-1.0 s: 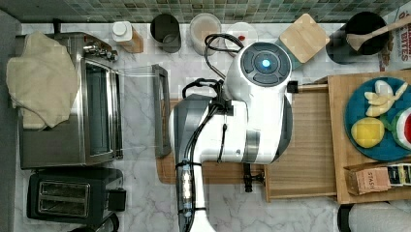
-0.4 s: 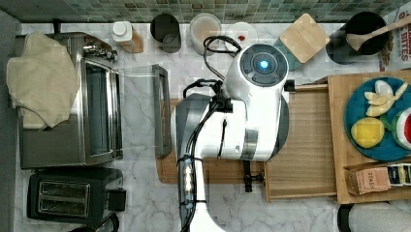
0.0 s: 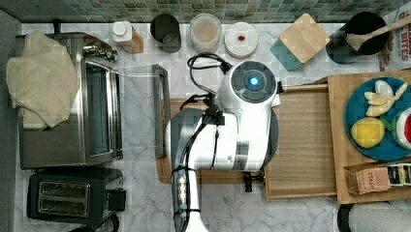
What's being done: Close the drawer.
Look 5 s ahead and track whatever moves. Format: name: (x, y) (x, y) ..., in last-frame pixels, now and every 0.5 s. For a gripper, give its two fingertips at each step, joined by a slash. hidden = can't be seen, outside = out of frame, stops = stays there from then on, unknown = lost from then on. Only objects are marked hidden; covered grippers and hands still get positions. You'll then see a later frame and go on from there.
wooden drawer with black handle: (301, 142) (301, 142) (301, 142) (301, 142) (301, 142) (303, 142) (308, 142) (325, 141) (349, 140) (360, 139) (360, 139)
gripper: (228, 116)/(223, 113) (213, 125)/(207, 124) (218, 128)/(212, 128) (218, 129)/(213, 130) (222, 129)/(217, 129) (237, 138)/(232, 139) (247, 137)/(242, 138) (261, 132)/(256, 133) (292, 128)/(287, 130) (309, 125)/(304, 126) (308, 125)/(304, 126)

